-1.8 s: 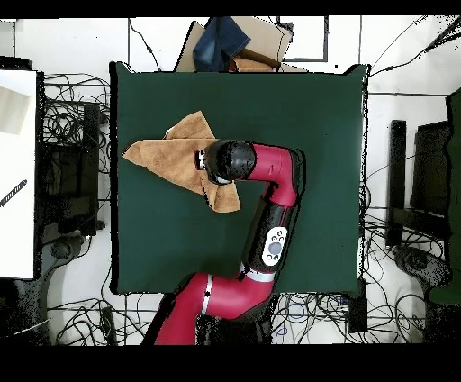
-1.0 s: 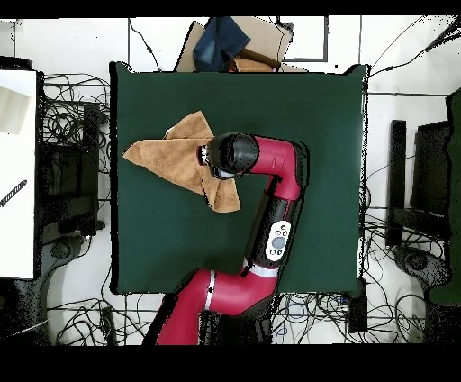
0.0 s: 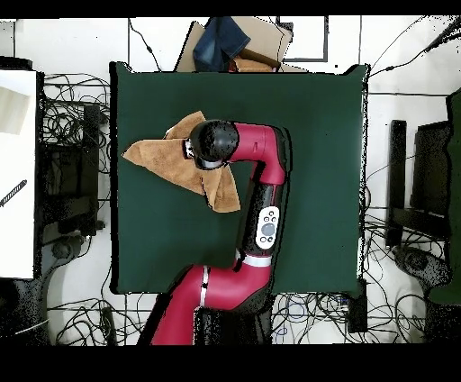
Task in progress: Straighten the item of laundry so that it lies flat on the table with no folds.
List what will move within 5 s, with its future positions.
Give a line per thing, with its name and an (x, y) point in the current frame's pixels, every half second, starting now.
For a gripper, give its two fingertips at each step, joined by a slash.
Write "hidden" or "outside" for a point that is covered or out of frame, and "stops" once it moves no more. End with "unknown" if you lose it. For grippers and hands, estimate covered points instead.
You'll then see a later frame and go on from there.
tan towel: (191, 161) (189, 161) (190, 161) (188, 164) (186, 165) (187, 165) (188, 165) (192, 164) (195, 163) (199, 162) (205, 159)
gripper: (193, 147)/(193, 147) (192, 145)/(192, 145) (197, 162)/(197, 162) (193, 172)/(193, 172) (189, 173)/(189, 173) (190, 173)/(190, 173) (193, 173)/(193, 173) (200, 172)/(200, 172) (205, 170)/(205, 170) (209, 168)/(209, 168) (216, 166)/(216, 166)

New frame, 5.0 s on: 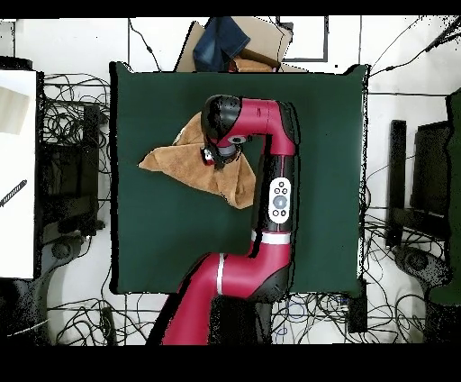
tan towel: (205, 159) (210, 158) (213, 156) (215, 156) (215, 155) (214, 152) (212, 150) (209, 148) (206, 148) (201, 151) (201, 151)
gripper: (215, 166)/(215, 166) (220, 165)/(220, 165) (224, 163)/(224, 163) (229, 163)/(229, 163) (231, 160)/(231, 160) (229, 156)/(229, 156) (221, 143)/(221, 143) (207, 135)/(207, 135) (186, 140)/(186, 140) (173, 143)/(173, 143) (172, 146)/(172, 146)

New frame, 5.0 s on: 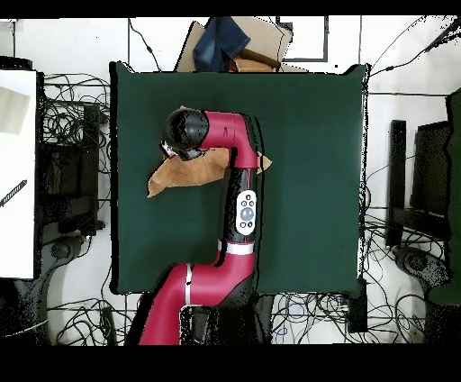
tan towel: (201, 151) (201, 151) (200, 151) (192, 147) (188, 146) (189, 147) stops
gripper: (173, 146)/(173, 146) (172, 146)/(172, 146) (169, 147)/(169, 147) (158, 140)/(158, 140) (155, 139)/(155, 139) (159, 144)/(159, 144) (161, 145)/(161, 145) (160, 144)/(160, 144) (162, 144)/(162, 144) (160, 147)/(160, 147) (159, 150)/(159, 150)

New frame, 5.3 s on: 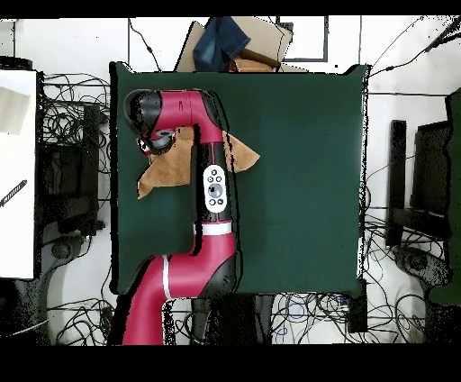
tan towel: (189, 150) (190, 154) (192, 160) (193, 167) (193, 167) (193, 167) (193, 167) (193, 167) (194, 159) (198, 142) (200, 128)
gripper: (159, 150)/(159, 150) (158, 153)/(158, 153) (163, 172)/(163, 172) (170, 181)/(170, 181) (179, 179)/(179, 179) (191, 176)/(191, 176) (197, 175)/(197, 175) (198, 174)/(198, 174) (199, 163)/(199, 163) (204, 142)/(204, 142) (206, 129)/(206, 129)

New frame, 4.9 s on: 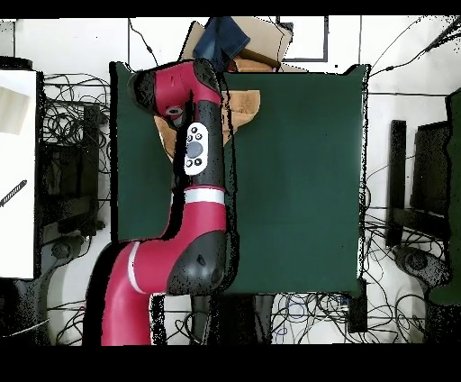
tan towel: (200, 128) (200, 128) (201, 128) (201, 128) (199, 128) (198, 127) (198, 126) (195, 123) (191, 123) stops
gripper: (206, 129)/(206, 129) (215, 168)/(215, 168) (218, 179)/(218, 179) (208, 163)/(208, 163) (195, 151)/(195, 151) (195, 156)/(195, 156) (186, 146)/(186, 146) (179, 132)/(179, 132) (170, 132)/(170, 132) (169, 134)/(169, 134) (168, 138)/(168, 138)

